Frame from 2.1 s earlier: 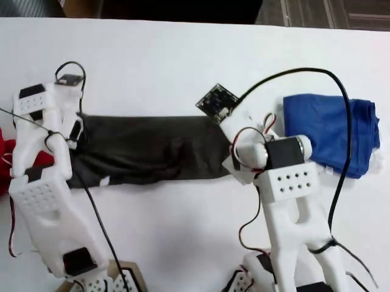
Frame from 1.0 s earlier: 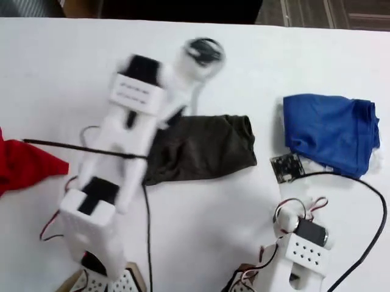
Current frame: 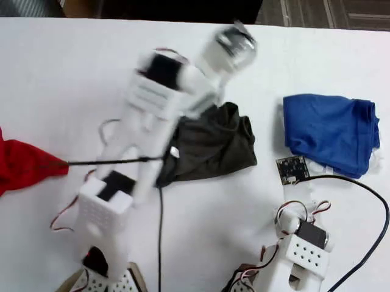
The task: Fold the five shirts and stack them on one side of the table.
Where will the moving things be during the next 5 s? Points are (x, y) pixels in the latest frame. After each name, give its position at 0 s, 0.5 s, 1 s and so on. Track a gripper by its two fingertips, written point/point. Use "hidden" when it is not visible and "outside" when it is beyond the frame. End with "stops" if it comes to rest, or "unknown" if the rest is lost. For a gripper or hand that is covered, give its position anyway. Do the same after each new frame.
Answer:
left gripper: (208, 100)/(219, 108) (123, 124)/(133, 128) (38, 148)/(48, 147) (45, 163)/(54, 162) (52, 178)/(60, 176) stops
right gripper: (286, 207)/(293, 205) (250, 173)/(257, 169) (213, 139)/(221, 133) (201, 139)/(207, 134) (188, 139)/(194, 135) (225, 147)/(230, 143) (227, 146)/(233, 142) (204, 144)/(209, 140) (202, 164)/(207, 161) (218, 168)/(224, 165) (229, 157)/(237, 152)

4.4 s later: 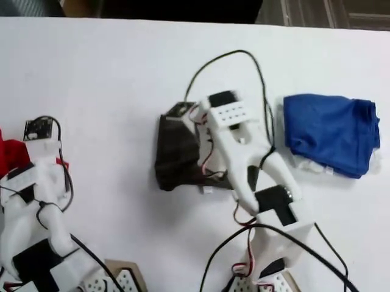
dark olive shirt: (207, 151) (207, 151) (207, 151) (210, 150) (212, 149) (213, 150) (211, 151) (211, 151) (214, 150) stops
right gripper: (216, 170)/(221, 167) (227, 159)/(234, 155) (238, 148)/(247, 142) (243, 146)/(251, 141) (248, 144)/(254, 140) (247, 143)/(254, 138) (237, 144)/(249, 135) (241, 148)/(249, 142) (253, 143)/(258, 139) (264, 140)/(272, 135) (259, 124)/(270, 116)

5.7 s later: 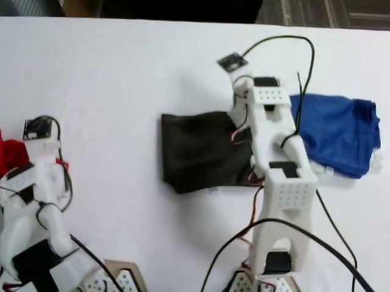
dark olive shirt: (214, 150) (214, 150) (214, 151) (214, 151) (214, 151) (214, 151) (211, 153) (211, 153) (212, 151) (216, 144) (253, 129)
right gripper: (244, 125)/(257, 117) (247, 129)/(261, 121) (251, 133)/(264, 125) (255, 137)/(268, 130) (251, 144)/(264, 136) (251, 145)/(263, 139) (245, 149)/(257, 142) (246, 146)/(255, 141) (247, 139)/(252, 136) (246, 128)/(250, 125) (273, 114)/(278, 110)

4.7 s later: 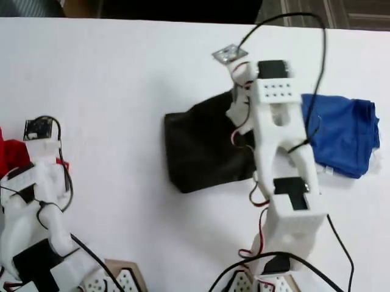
dark olive shirt: (217, 142) (264, 121) (290, 102) (310, 110) (322, 119) (325, 122) (327, 121) (333, 119) stops
right gripper: (245, 124)/(250, 120) (284, 110)/(289, 107) (311, 101)/(316, 98) (335, 103)/(339, 100) (351, 112)/(356, 109) (356, 118)/(361, 115) (361, 115)/(366, 113) (372, 106)/(377, 104) (370, 107)/(376, 105) (368, 108)/(378, 107) (357, 120)/(372, 119)

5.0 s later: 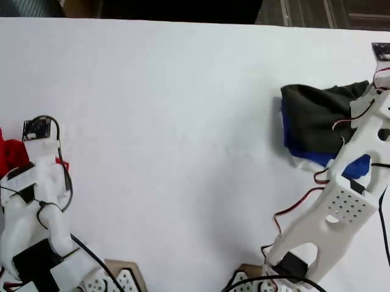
right gripper: (357, 120)/(372, 119) (358, 119)/(371, 118) (359, 117)/(370, 116) (360, 116)/(369, 115) (361, 113)/(367, 112) (361, 103)/(366, 103) (360, 90)/(366, 90) (360, 77)/(365, 77) (362, 77)/(367, 76) (365, 79)/(370, 79) (366, 83)/(371, 83)

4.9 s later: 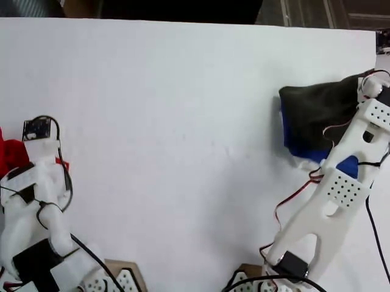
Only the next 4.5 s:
dark olive shirt: (331, 116) (331, 117) (331, 116) (331, 116) (332, 117) (332, 117) (338, 120) (341, 122) stops
right gripper: (367, 82)/(372, 81) (360, 91)/(365, 91) (364, 86)/(374, 85) (368, 104)/(378, 102) (371, 122)/(382, 119) (374, 130)/(381, 127) (383, 136)/(388, 134) (383, 137)/(389, 133) (360, 114)/(370, 113) (323, 115)/(332, 114)

